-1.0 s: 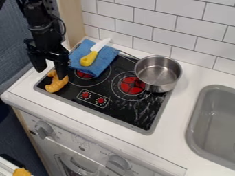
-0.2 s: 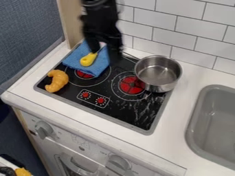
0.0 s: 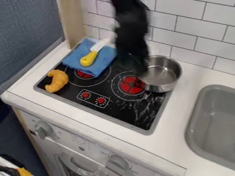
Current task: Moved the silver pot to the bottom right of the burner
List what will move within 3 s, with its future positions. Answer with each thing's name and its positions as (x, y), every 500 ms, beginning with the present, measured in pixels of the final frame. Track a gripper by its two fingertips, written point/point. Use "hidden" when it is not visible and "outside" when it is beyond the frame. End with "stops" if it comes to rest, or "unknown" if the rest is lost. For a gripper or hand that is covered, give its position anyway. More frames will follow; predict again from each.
silver pot: (158, 73) (173, 81) (176, 82) (156, 89) (135, 97) (124, 105) (121, 110)
black robot gripper: (123, 66)/(141, 75) (177, 90)/(190, 109) (178, 95)/(188, 112) (155, 101)/(163, 119) (131, 106)/(138, 126) (120, 117)/(125, 138) (115, 123)/(119, 143)

